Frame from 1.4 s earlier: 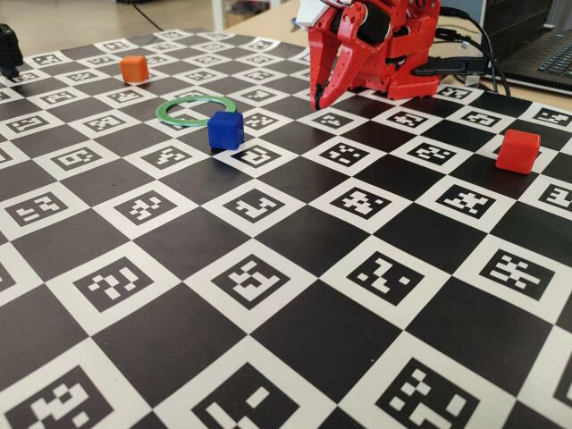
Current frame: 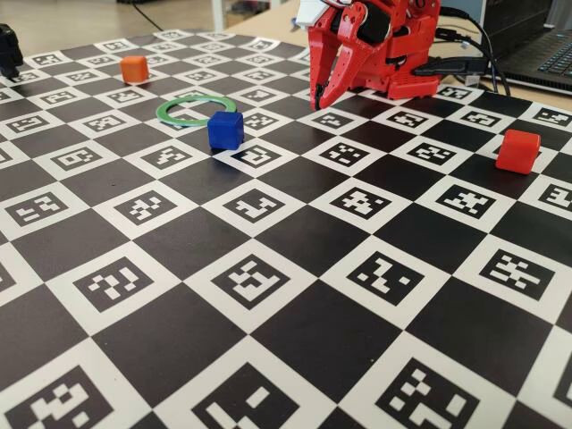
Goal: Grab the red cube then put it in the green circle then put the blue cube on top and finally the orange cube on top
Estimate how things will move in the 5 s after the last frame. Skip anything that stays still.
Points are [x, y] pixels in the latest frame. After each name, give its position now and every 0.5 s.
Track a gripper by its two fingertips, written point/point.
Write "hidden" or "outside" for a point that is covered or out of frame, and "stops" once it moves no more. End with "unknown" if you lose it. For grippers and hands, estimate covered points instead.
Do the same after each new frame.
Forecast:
red robot gripper: [321, 108]/[314, 109] [321, 108]/[314, 109] [321, 108]/[314, 109] [320, 108]/[313, 109] [321, 108]/[314, 109] [319, 67]/[314, 68] outside outside outside outside [534, 38]/[531, 27]

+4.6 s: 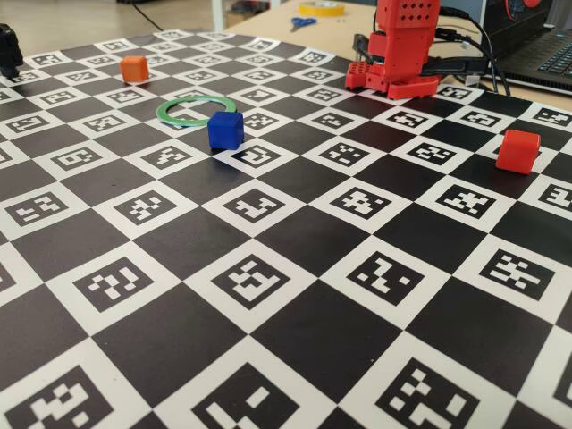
red robot gripper: outside [534, 38]/[531, 27] [519, 99]/[518, 84] [524, 136]/[520, 120] [530, 159]/[523, 143] [528, 167]/[521, 150] [526, 173]/[520, 156] [529, 173]/[522, 157] outside outside outside

